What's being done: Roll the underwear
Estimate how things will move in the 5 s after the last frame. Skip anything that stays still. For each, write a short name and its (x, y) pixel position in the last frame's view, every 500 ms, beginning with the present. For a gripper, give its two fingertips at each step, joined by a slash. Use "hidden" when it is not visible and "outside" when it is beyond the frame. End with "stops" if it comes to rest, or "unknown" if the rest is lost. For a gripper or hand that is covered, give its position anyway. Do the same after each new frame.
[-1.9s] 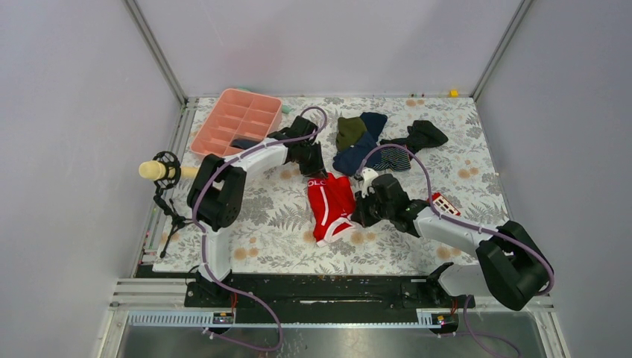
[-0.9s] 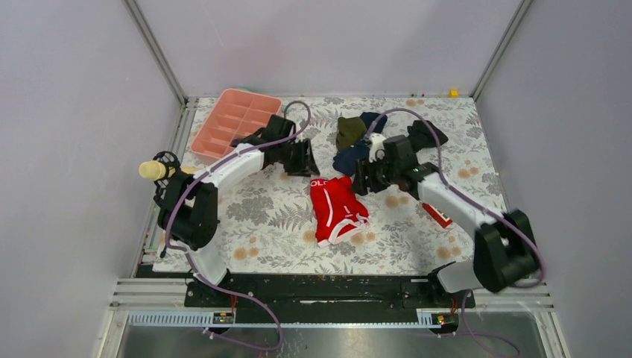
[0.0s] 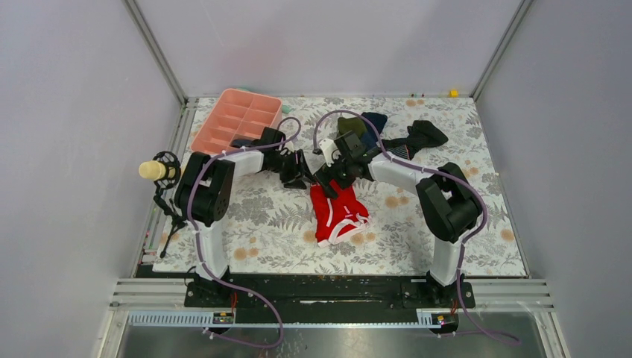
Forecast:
red underwear with white trim: (335, 208) (336, 207) (338, 206) (338, 206) (338, 205) (333, 198) (330, 195) (330, 195) (339, 201) (338, 204) (335, 206)
robot's left gripper: (307, 187)/(315, 182) (311, 185)/(312, 184) (308, 184)/(315, 180) (303, 193)/(316, 188) (315, 219)/(319, 219) (304, 178)/(313, 181) (302, 186)/(304, 186) (293, 192)/(302, 193) (310, 192)/(313, 193) (292, 202)/(305, 206) (291, 220)/(298, 221)
robot's right gripper: (326, 195)/(341, 178) (333, 185)/(348, 170) (354, 168)/(373, 156) (353, 195)/(370, 189) (359, 211)/(363, 210) (359, 202)/(374, 199) (347, 171)/(347, 171) (353, 185)/(353, 185) (365, 196)/(366, 197) (365, 186)/(371, 186) (359, 183)/(364, 184)

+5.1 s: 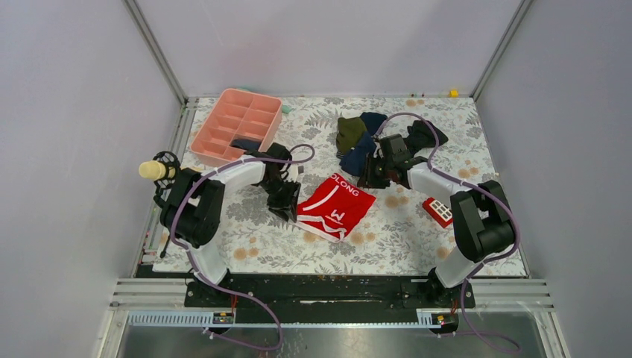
red underwear with white trim: (335, 207) (335, 207) (330, 204) (323, 200) (325, 201) (330, 204) stops
robot's left gripper: (289, 220)/(295, 220) (293, 216)/(294, 216) (285, 200)/(286, 200) (276, 169)/(287, 172) (278, 188)/(286, 187) (293, 190)/(297, 190) (284, 175)/(294, 177) (305, 204)/(313, 205) (312, 207)/(317, 219) (312, 208)/(318, 221) (319, 212)/(322, 226)
robot's right gripper: (358, 184)/(364, 185) (357, 188)/(363, 189) (360, 190)/(366, 191) (345, 181)/(358, 181) (345, 178)/(351, 178) (365, 193)/(366, 193) (352, 197)/(357, 181) (359, 233)/(353, 217) (363, 239)/(357, 229) (358, 217)/(358, 217) (353, 205)/(353, 205)

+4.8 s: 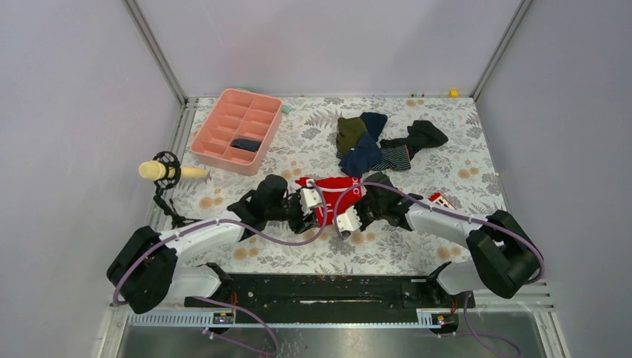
red underwear with white trim: (332, 202) (329, 202) (329, 202) (329, 202) (329, 202) (329, 202) (329, 202) (327, 201) (330, 201) (340, 209) (349, 221)
robot's left gripper: (316, 210)/(320, 223) (317, 221)/(320, 234) (319, 224)/(321, 233) (319, 226)/(320, 231) (320, 227)/(320, 230) (320, 226)/(320, 229) (320, 226)/(320, 229) (321, 225)/(321, 228) (322, 225)/(322, 226) (324, 230)/(324, 231) (328, 228)/(328, 229)
robot's right gripper: (353, 207)/(353, 207) (355, 204)/(355, 204) (364, 213)/(361, 207) (366, 220)/(362, 212) (363, 216)/(360, 210) (361, 213)/(359, 205) (364, 221)/(360, 211) (361, 215)/(358, 205) (362, 210)/(362, 210) (370, 225)/(370, 225) (376, 238)/(376, 238)

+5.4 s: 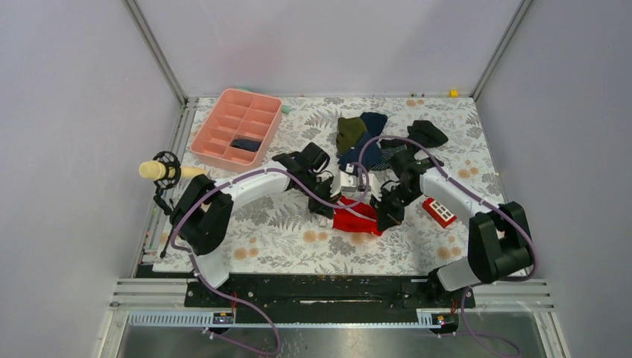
red underwear with white trim: (354, 216) (354, 206) (354, 201) (353, 194) (352, 189) stops
robot's left gripper: (333, 216)/(333, 217) (337, 193)/(337, 194) (342, 182)/(342, 183) (340, 175)/(340, 175) (338, 172)/(338, 172) (338, 169)/(338, 170) (337, 172)/(337, 172) (336, 172)/(337, 172) (339, 174)/(339, 174) (339, 172)/(340, 172) (334, 163)/(339, 164)
robot's right gripper: (378, 229)/(378, 229) (381, 215)/(381, 215) (382, 209)/(382, 209) (380, 195)/(380, 195) (376, 191)/(376, 191) (374, 182)/(383, 185) (378, 177)/(387, 166) (372, 180)/(377, 164) (369, 193)/(372, 174) (368, 187)/(367, 166) (369, 187)/(369, 177)

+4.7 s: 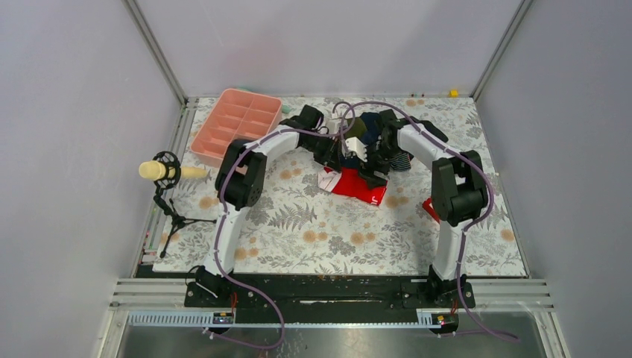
red underwear with white trim: (353, 186) (352, 187) (347, 197) (342, 206) (342, 207) (341, 207) (339, 208) (338, 209) (336, 209) (335, 207) (335, 202)
robot's left gripper: (340, 170)/(341, 170) (319, 158)/(329, 158) (301, 176)/(312, 172) (303, 206)/(314, 202) (322, 230)/(330, 225) (331, 229)/(337, 225) (326, 235)/(333, 232) (327, 236)/(334, 233) (329, 237)/(330, 236) (330, 231)/(331, 230) (329, 224)/(330, 223)
robot's right gripper: (369, 188)/(368, 170) (368, 190)/(369, 180) (360, 204)/(365, 198) (342, 217)/(354, 217) (347, 218)/(368, 219) (344, 219)/(355, 221) (338, 223)/(351, 228) (342, 229)/(350, 233) (340, 230)/(347, 234) (347, 220)/(364, 212) (341, 241)/(342, 219)

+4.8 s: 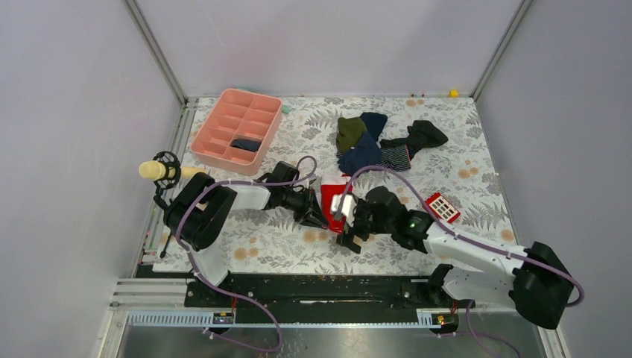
red underwear with white trim: (335, 204) (336, 199) (334, 196) (332, 194) (329, 194) (328, 195) (327, 195) (326, 195) (325, 198) (329, 219) (331, 234)
robot's left gripper: (328, 226)/(329, 225) (331, 221)/(332, 220) (327, 220)/(327, 218) (326, 216)/(327, 214) (323, 214)/(323, 213) (321, 215)/(322, 214) (319, 215)/(320, 214) (318, 213)/(319, 212) (308, 211)/(313, 206) (300, 218)/(309, 228) (316, 238)/(317, 258)
robot's right gripper: (336, 241)/(342, 214) (333, 233)/(334, 211) (333, 233)/(331, 213) (326, 226)/(326, 208) (327, 218)/(327, 209) (330, 215)/(330, 215) (330, 228)/(331, 208) (321, 222)/(322, 209) (326, 219)/(326, 219) (335, 236)/(335, 236) (332, 247)/(332, 247)

